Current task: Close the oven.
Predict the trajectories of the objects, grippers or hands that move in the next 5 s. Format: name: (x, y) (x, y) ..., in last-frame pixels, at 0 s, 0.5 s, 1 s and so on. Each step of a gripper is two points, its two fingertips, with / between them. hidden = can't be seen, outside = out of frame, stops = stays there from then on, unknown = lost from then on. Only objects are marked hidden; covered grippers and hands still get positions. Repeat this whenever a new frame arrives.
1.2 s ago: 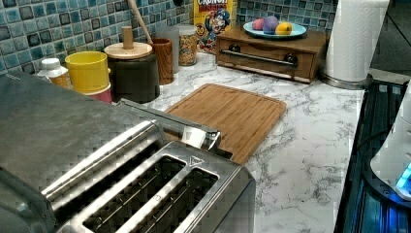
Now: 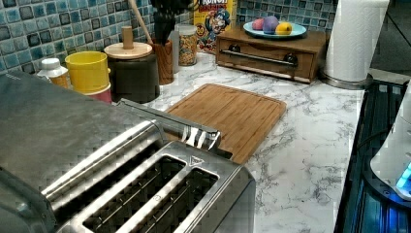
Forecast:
black robot gripper: (161, 44)/(165, 46) (176, 70)/(181, 71) (184, 86)/(188, 88) (180, 117)/(185, 119) (178, 125)/(183, 127) (175, 124)/(180, 126) (174, 127)/(178, 129) (172, 129)/(177, 131) (170, 127)/(175, 129) (167, 122)/(171, 124) (159, 114)/(164, 116)

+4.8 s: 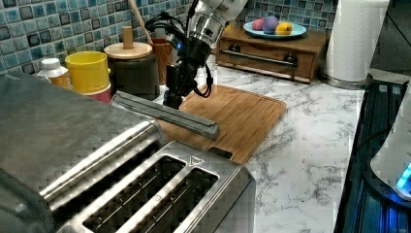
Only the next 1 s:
toaster oven door: (155, 129) (152, 123) (141, 116)
black robot gripper: (164, 118)/(168, 120) (153, 109)/(158, 112) (136, 98)/(141, 100)

